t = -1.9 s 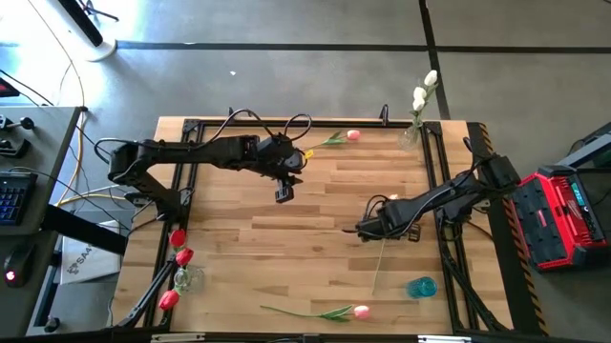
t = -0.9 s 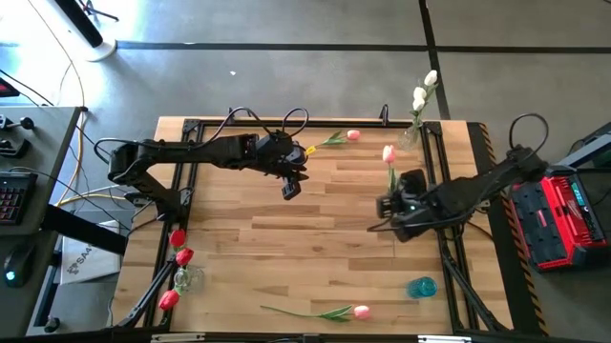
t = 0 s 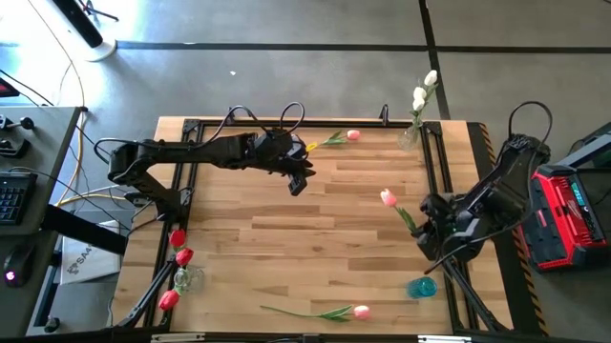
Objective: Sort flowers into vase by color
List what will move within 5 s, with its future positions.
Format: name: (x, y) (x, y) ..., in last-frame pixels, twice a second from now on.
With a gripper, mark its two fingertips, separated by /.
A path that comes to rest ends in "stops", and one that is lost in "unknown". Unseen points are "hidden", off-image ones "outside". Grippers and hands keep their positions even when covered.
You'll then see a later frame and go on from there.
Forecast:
pink tulip: (405, 218) (410, 223) (422, 234) (456, 258) (458, 261) (456, 265) (439, 271) (430, 277) (430, 284) stops
robot's left gripper: (313, 167)/(315, 173) (313, 167)/(316, 172) (313, 166)/(316, 171) (312, 164)/(316, 168) (313, 162)/(317, 166) (315, 161)/(319, 166) (315, 163)/(319, 167) (315, 163)/(319, 167) (316, 165)/(319, 170) (317, 171)/(319, 177) (314, 154)/(317, 159)
robot's right gripper: (414, 234)/(414, 234) (405, 238)/(405, 238) (426, 248)/(426, 248) (448, 268)/(448, 268) (451, 268)/(451, 268) (449, 274)/(449, 274) (432, 273)/(432, 272) (434, 285)/(431, 275) (452, 280)/(444, 269) (439, 219)/(435, 211) (415, 188)/(418, 180)

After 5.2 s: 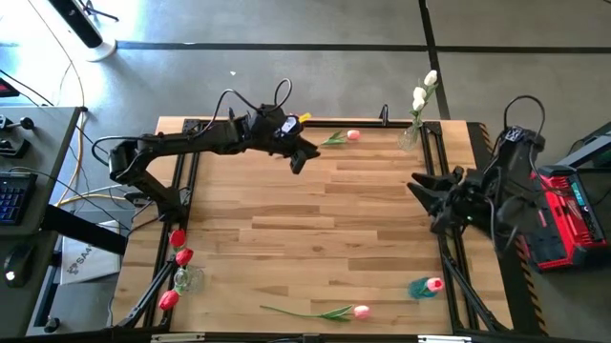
pink tulip: (329, 142) (329, 142) (329, 142) (329, 142) (329, 142) (329, 142) (329, 142) (328, 141) (327, 140) (341, 136) (364, 130)
robot's left gripper: (317, 150)/(320, 155) (311, 128)/(314, 133) (302, 113)/(307, 119) (309, 129)/(313, 135) (318, 131)/(323, 138) (314, 140)/(317, 147) (303, 146)/(307, 153) (297, 153)/(299, 156) (291, 156)/(292, 156) (308, 138)/(308, 138) (323, 142)/(323, 142)
robot's right gripper: (409, 183)/(412, 175) (399, 156)/(401, 151) (387, 138)/(390, 134) (368, 137)/(372, 133) (360, 141)/(363, 138) (360, 140)/(363, 138) (361, 137)/(365, 136) (360, 141)/(363, 141) (361, 152)/(364, 151) (354, 161)/(360, 161) (357, 131)/(362, 130)

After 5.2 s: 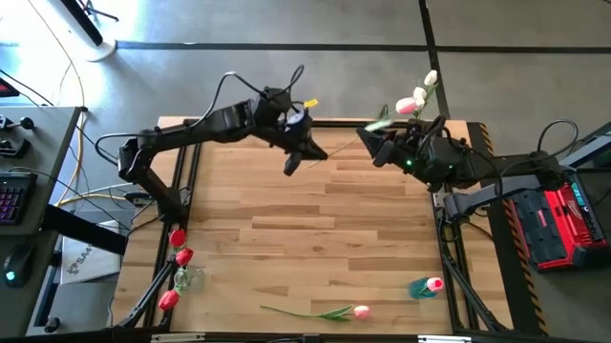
pink tulip: (373, 128) (388, 144) (411, 175) (426, 172) (424, 179) (438, 192) (438, 211) (433, 234) (429, 257) (436, 270) (433, 272)
robot's left gripper: (326, 156)/(326, 156) (326, 167)/(326, 169) (322, 176)/(322, 182) (329, 183)/(331, 189) (329, 174)/(330, 180) (328, 169)/(330, 175) (328, 173)/(330, 178) (330, 172)/(332, 177) (332, 169)/(334, 174) (333, 184)/(335, 190) (333, 218)/(332, 225)
robot's right gripper: (358, 128)/(363, 126) (370, 149)/(370, 149) (395, 187)/(394, 187) (410, 188)/(410, 188) (412, 190)/(412, 190) (426, 205)/(426, 205) (427, 226)/(427, 226) (420, 244)/(420, 244) (418, 264)/(418, 261) (436, 277)/(437, 262) (434, 234)/(432, 223)

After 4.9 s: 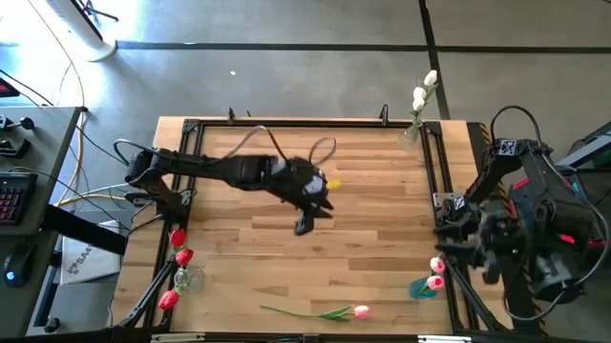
pink tulip: (329, 313) (329, 313) (329, 313) (329, 313) (329, 313) (344, 286) (364, 207) (370, 147) (375, 144) (381, 142) (409, 170)
red tulip: (179, 247) (179, 247) (179, 248) (180, 254) (178, 259) (180, 254) stops
robot's left gripper: (332, 209)/(332, 216) (318, 264)/(316, 271) (314, 308)/(311, 316) (310, 314)/(307, 322) (311, 310)/(309, 315) (321, 288)/(321, 288) (346, 219)/(346, 219) (350, 155)/(350, 155) (358, 158)/(358, 158) (357, 168)/(357, 168) (341, 183)/(341, 190)
robot's right gripper: (436, 246)/(433, 234) (390, 223)/(394, 213) (364, 234)/(369, 224) (366, 236)/(371, 227) (365, 236)/(370, 228) (376, 225)/(378, 218) (408, 182)/(411, 176) (391, 176)/(401, 163) (372, 153)/(383, 142) (367, 147)/(368, 146) (396, 184)/(396, 184)

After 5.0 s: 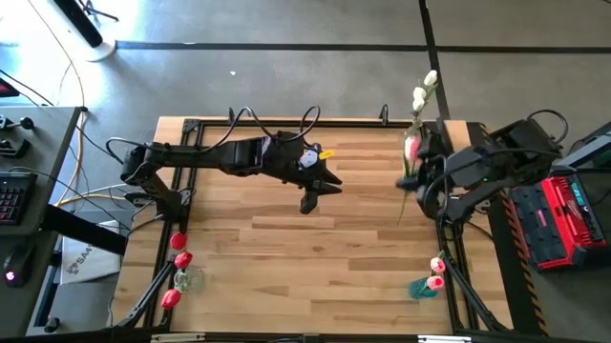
pink tulip: (409, 170) (428, 220) (434, 232) (438, 244) (432, 261) (417, 276) (418, 272) stops
robot's left gripper: (341, 183)/(341, 190) (343, 183)/(344, 189) (343, 179)/(344, 185) (344, 179)/(345, 185) (344, 183)/(345, 188) (343, 191)/(344, 197) (332, 188)/(333, 192) (338, 180)/(338, 180) (320, 157)/(320, 157) (321, 169)/(321, 169) (299, 152)/(299, 152)
robot's right gripper: (396, 184)/(396, 184) (422, 234)/(422, 234) (433, 254)/(433, 254) (431, 258)/(431, 258) (431, 268)/(432, 260) (440, 254)/(437, 240) (407, 206)/(410, 194) (365, 192)/(367, 185) (389, 148)/(389, 147) (361, 160)/(361, 160) (388, 154)/(388, 154)

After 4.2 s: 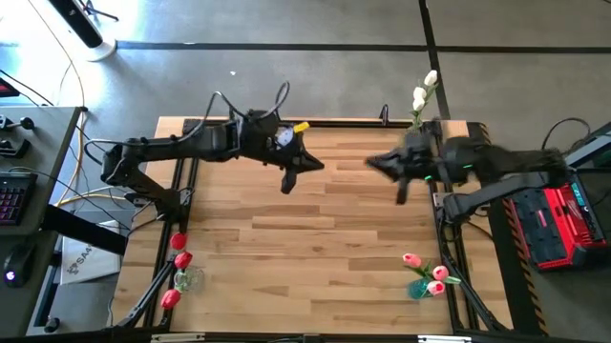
robot's left gripper: (323, 164)/(323, 164) (310, 159)/(310, 159) (298, 155)/(298, 155) (293, 149)/(293, 149) (290, 157)/(290, 157) (289, 162)/(289, 162) (292, 169)/(292, 169) (298, 170)/(298, 170) (286, 167)/(286, 167) (271, 176)/(271, 176) (255, 180)/(255, 180)
robot's right gripper: (368, 160)/(368, 160) (379, 148)/(379, 148) (383, 155)/(383, 155) (389, 150)/(389, 150) (381, 164)/(381, 164) (386, 164)/(386, 164) (371, 169)/(371, 169) (367, 168)/(367, 168) (384, 168)/(384, 168) (385, 179)/(385, 179) (388, 178)/(388, 178)

